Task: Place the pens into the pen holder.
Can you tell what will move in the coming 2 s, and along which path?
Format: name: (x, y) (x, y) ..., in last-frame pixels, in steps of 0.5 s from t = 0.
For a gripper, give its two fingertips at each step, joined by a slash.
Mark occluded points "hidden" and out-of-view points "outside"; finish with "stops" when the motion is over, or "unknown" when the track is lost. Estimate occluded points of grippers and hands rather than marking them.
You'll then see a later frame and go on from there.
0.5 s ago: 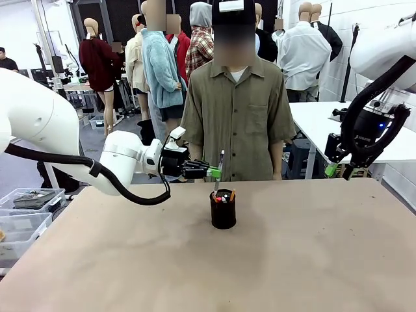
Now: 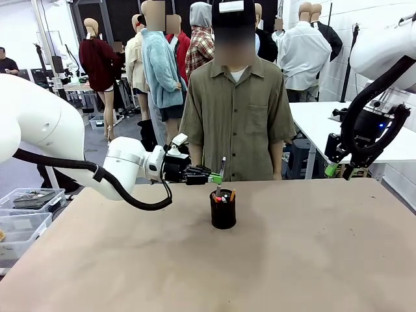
grey and white pen: (220, 179) (225, 204) stops
robot's left gripper: (223, 182)/(224, 180) (223, 184)/(224, 181) (214, 181)/(217, 173) (183, 174)/(179, 167) (166, 178)/(159, 172)

